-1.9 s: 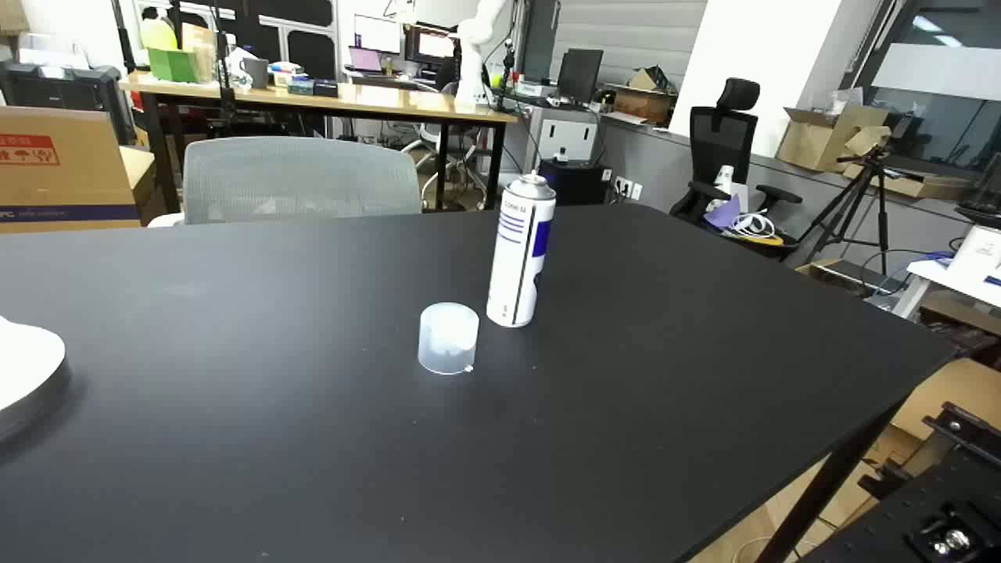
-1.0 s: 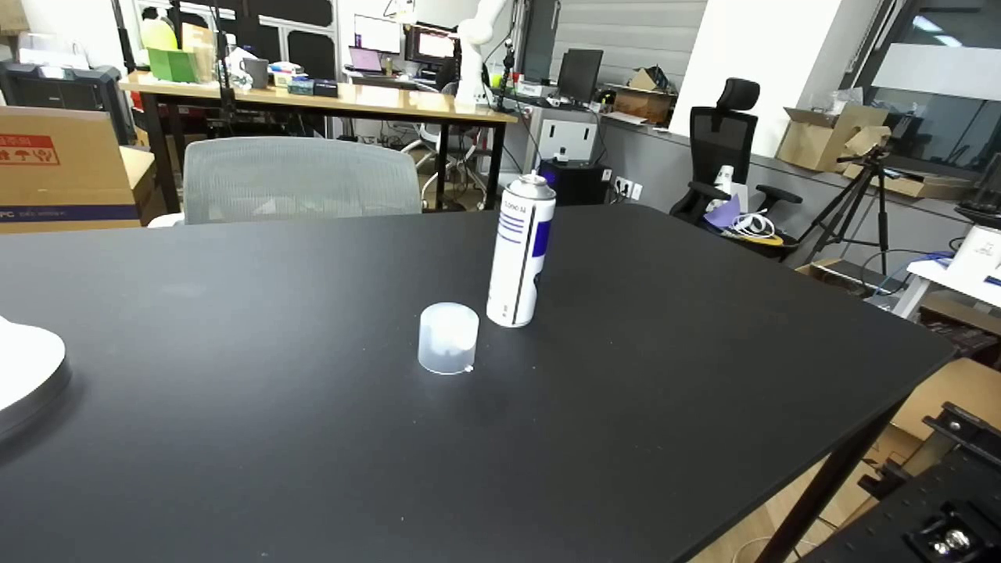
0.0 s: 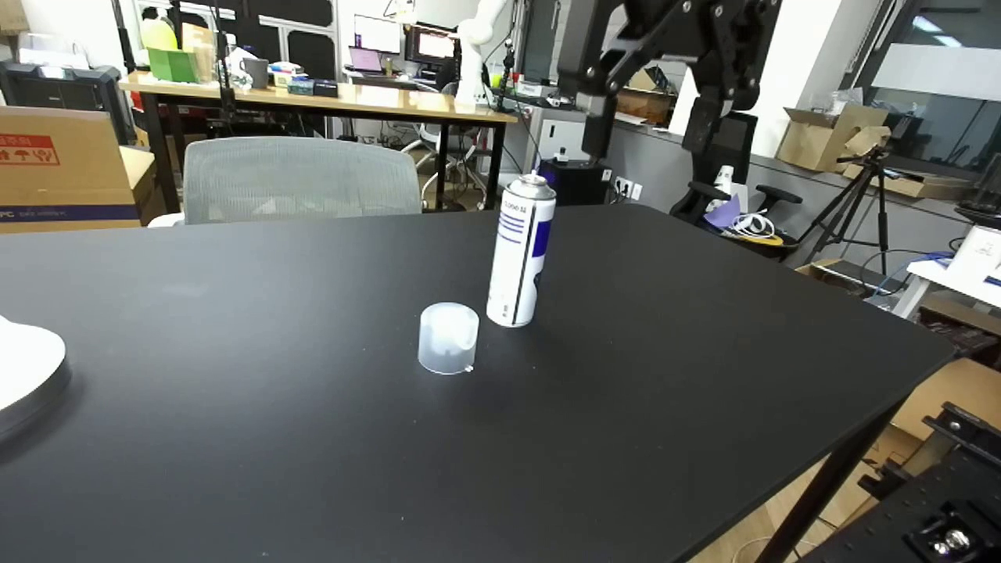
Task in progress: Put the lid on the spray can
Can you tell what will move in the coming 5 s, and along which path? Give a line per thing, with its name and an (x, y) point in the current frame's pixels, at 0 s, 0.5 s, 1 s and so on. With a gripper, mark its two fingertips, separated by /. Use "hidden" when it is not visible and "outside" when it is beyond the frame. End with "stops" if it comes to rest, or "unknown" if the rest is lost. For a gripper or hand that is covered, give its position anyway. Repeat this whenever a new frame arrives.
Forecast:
translucent plastic lid: (447, 338) (447, 338) (447, 338) (447, 338) (447, 338) (449, 337) (452, 335) (455, 335) (446, 335) (440, 310) (448, 251)
black two-finger gripper: (594, 155)/(694, 150) (573, 199)/(677, 187) (577, 275)/(673, 253) (549, 370)/(641, 335) (500, 400)/(590, 365) (464, 384)/(552, 354) (445, 359)/(527, 333) (425, 356)/(504, 331) (419, 355)/(474, 336) (413, 330)/(468, 313) (422, 269)/(477, 257)

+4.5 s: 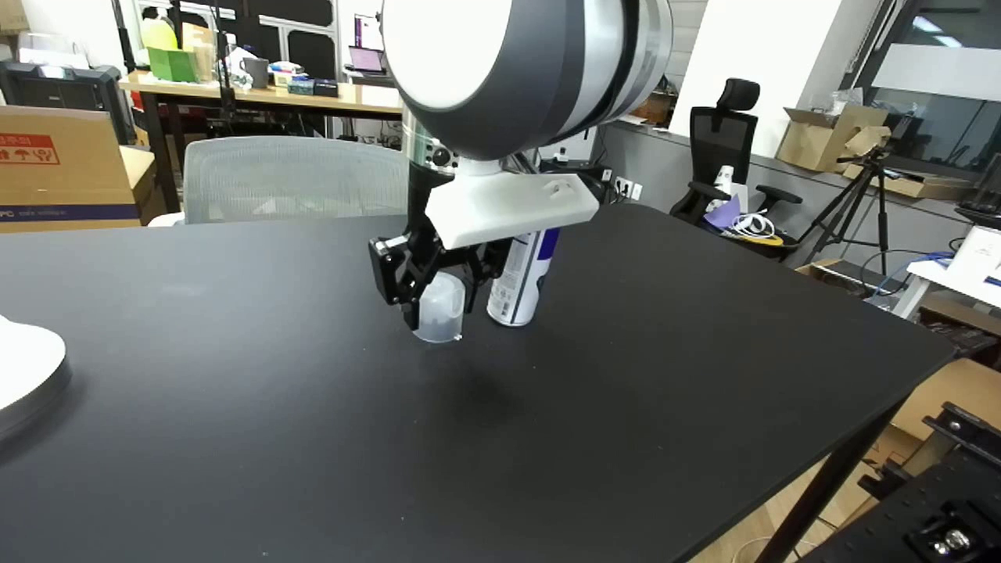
translucent plastic lid: (440, 308) (449, 247) (458, 186) (482, 136) (516, 94) (523, 99) (516, 115) (516, 135) (527, 138) (542, 149) (536, 152)
black two-finger gripper: (413, 328)/(468, 311) (423, 265)/(478, 253) (432, 202)/(489, 195) (457, 151)/(513, 147) (493, 108)/(547, 104) (500, 112)/(553, 107) (492, 127)/(546, 122) (494, 148)/(546, 142) (505, 152)/(557, 144) (517, 163)/(572, 157) (511, 165)/(566, 161)

